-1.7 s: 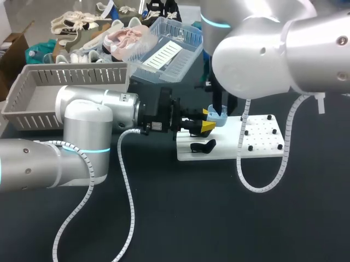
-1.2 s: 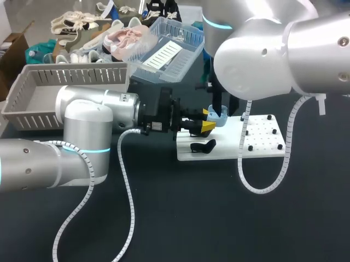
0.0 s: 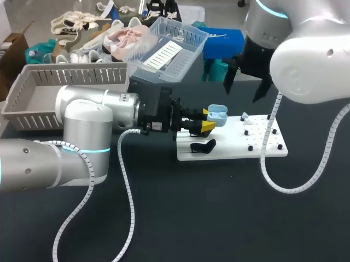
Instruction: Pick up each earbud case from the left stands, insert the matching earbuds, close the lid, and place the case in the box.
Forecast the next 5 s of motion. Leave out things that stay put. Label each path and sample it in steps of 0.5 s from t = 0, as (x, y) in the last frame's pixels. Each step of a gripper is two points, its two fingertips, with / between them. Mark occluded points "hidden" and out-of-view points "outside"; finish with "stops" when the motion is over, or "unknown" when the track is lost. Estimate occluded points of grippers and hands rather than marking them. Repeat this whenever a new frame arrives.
robot's right gripper: (231, 93)/(254, 99) (243, 96)/(263, 105) (243, 109)/(261, 115) (241, 114)/(255, 118) (242, 116)/(253, 119) (242, 118)/(251, 120) (244, 118)/(249, 119) (245, 119)/(245, 119) (243, 115)/(253, 117) stops

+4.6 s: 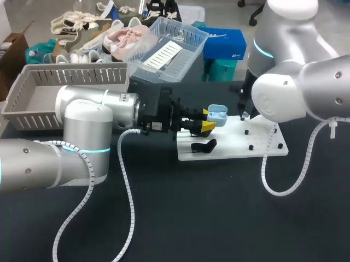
light blue earbud: (246, 116) (246, 116) (245, 116) (245, 114) (247, 105) (247, 95) (239, 91) (228, 96) (221, 104) (219, 107) (218, 107)
robot's right gripper: (243, 115)/(251, 117) (243, 117)/(251, 118) (244, 117)/(248, 118) (243, 116)/(248, 117) (244, 107)/(249, 108) (246, 95)/(250, 96) (238, 89)/(243, 89) (226, 98)/(231, 98) (218, 107)/(224, 107) stops

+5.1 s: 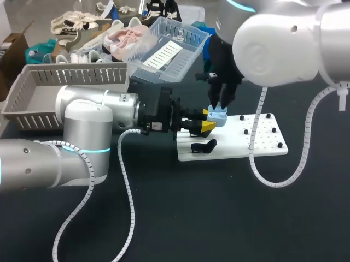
light blue earbud: (218, 107) (217, 107) (217, 107) (216, 109) (216, 110) (215, 111) (215, 113) stops
robot's right gripper: (216, 107)/(222, 107) (215, 107)/(220, 107) (214, 107)/(219, 107) (214, 109)/(219, 109) (214, 111)/(219, 111) (213, 111)/(219, 111) (213, 113)/(218, 112) (211, 112)/(218, 112) (207, 112)/(221, 111) (208, 103)/(240, 103) (217, 98)/(251, 102)

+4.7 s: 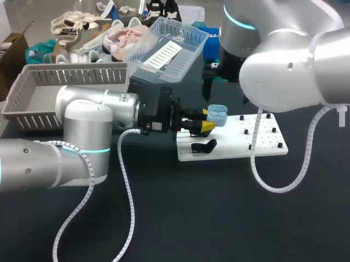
light blue earbud case: (217, 116) (217, 116) (217, 116) (218, 117) (217, 116) (212, 109) (193, 102) (163, 103) (134, 103) (113, 99) (104, 91)
robot's left gripper: (215, 118)/(215, 125) (215, 118)/(215, 125) (215, 118)/(215, 125) (215, 118)/(215, 125) (215, 118)/(215, 125) (211, 109)/(212, 116) (190, 103)/(192, 109) (160, 105)/(163, 110) (129, 107)/(134, 111) (107, 102)/(113, 105) (96, 93)/(103, 97)
robot's right gripper: (210, 99)/(244, 101) (220, 99)/(253, 104) (222, 106)/(254, 111) (223, 109)/(256, 113) (222, 101)/(256, 108) (231, 97)/(263, 109) (230, 99)/(260, 110) (234, 105)/(265, 116) (236, 109)/(267, 121) (237, 113)/(267, 126) (238, 118)/(268, 131)

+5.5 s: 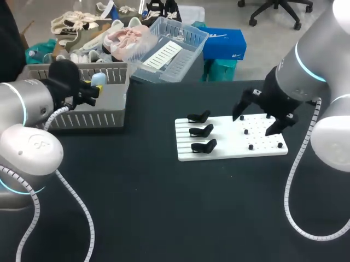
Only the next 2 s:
light blue earbud case: (99, 82) (95, 103) (94, 111) stops
robot's left gripper: (94, 86)/(101, 89) (83, 73)/(105, 82) (109, 72)/(130, 86) (144, 79)/(158, 95) (163, 90)/(173, 105)
robot's right gripper: (237, 120)/(267, 133) (236, 122)/(266, 135) (234, 123)/(264, 137) (233, 124)/(264, 138) (234, 126)/(264, 140)

